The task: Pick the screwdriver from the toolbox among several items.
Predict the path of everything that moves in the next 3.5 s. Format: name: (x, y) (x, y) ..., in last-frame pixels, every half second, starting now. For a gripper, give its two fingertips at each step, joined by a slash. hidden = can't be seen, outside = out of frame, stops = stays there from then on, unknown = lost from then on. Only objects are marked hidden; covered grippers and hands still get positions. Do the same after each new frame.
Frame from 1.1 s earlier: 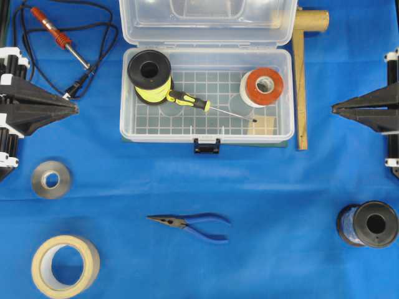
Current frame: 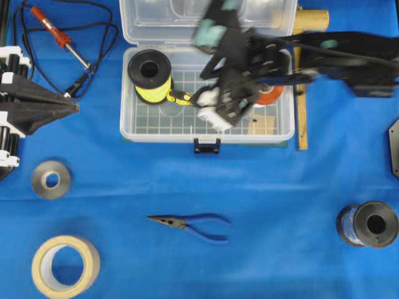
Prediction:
yellow and black screwdriver: (211, 107) (213, 105) (215, 103) (214, 111) (204, 153) (193, 196) stops
right gripper: (201, 91)/(193, 105) (200, 88)/(193, 101) (199, 86)/(192, 97) (195, 94)/(189, 104) (184, 140)/(179, 151) (173, 186)/(170, 198) (216, 165)/(213, 180) (259, 145)/(255, 161)

